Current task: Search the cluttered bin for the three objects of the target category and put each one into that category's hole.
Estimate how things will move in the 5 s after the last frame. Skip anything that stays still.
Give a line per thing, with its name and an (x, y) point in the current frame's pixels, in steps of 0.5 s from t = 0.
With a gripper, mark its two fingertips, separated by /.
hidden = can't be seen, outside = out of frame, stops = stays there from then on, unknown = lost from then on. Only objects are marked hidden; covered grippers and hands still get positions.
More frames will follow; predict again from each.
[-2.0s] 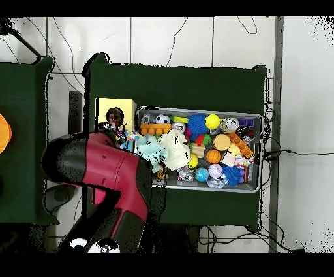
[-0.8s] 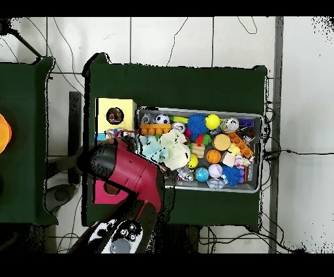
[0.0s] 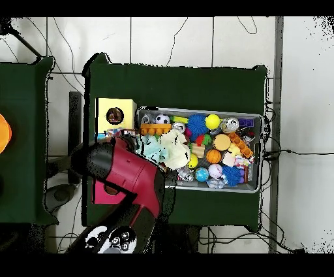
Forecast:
gripper: (141, 134)/(141, 146) (143, 127)/(143, 139) (140, 121)/(141, 133) (138, 118)/(138, 130) (132, 118)/(133, 129) (125, 118)/(126, 130) (124, 118)/(125, 129) (134, 118)/(135, 129) (137, 122)/(137, 133) (137, 122)/(137, 132) (134, 117)/(135, 129)

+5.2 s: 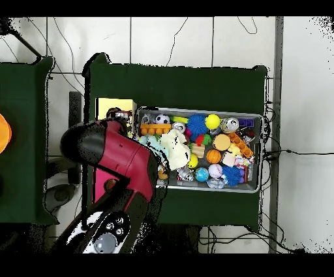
crumpled polka-dot paper: (123, 138) (123, 138) (123, 138) (123, 138) (123, 138) (123, 138) (123, 138) (122, 137) (120, 133) stops
gripper: (133, 116)/(134, 128) (131, 113)/(131, 125) (122, 127)/(122, 138) (126, 142)/(126, 153) (131, 151)/(130, 162) (132, 151)/(131, 163) (132, 151)/(131, 162) (131, 146)/(130, 157) (127, 139)/(126, 150) (126, 138)/(125, 149) (126, 137)/(126, 148)

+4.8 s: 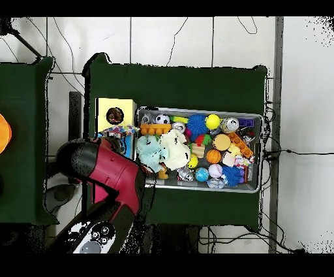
gripper: (126, 138)/(125, 149) (130, 132)/(129, 143) (132, 126)/(131, 138) (121, 118)/(123, 130) (116, 116)/(120, 127) (110, 121)/(116, 131) (107, 120)/(114, 130) (108, 124)/(115, 133) (106, 127)/(114, 136) (112, 128)/(120, 136) (117, 126)/(125, 134)

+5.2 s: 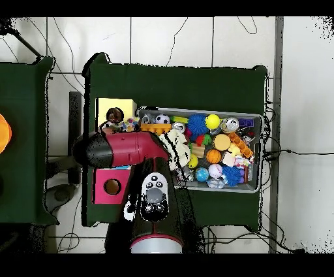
crumpled polka-dot paper: (125, 126) (127, 123) (128, 120) (126, 118) (123, 115) (117, 116) hidden hidden hidden hidden hidden
gripper: (118, 126)/(125, 133) (124, 129)/(124, 129) (127, 126)/(127, 126) (124, 122)/(124, 122) (123, 120)/(123, 120) (118, 118)/(118, 118) (113, 118)/(113, 118) (113, 114)/(113, 114) (115, 113)/(117, 115) (117, 111)/(121, 116) (117, 111)/(122, 116)

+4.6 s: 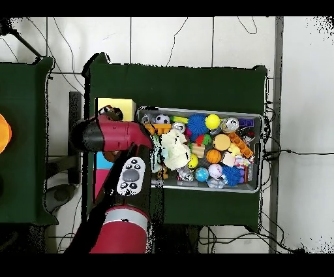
gripper: (117, 111)/(122, 116) (117, 111)/(122, 116) (118, 111)/(122, 116) (125, 112)/(125, 112) (125, 112)/(125, 112) (123, 113)/(123, 113) (117, 117)/(117, 117) (117, 117)/(117, 117) (116, 112)/(120, 119) stops

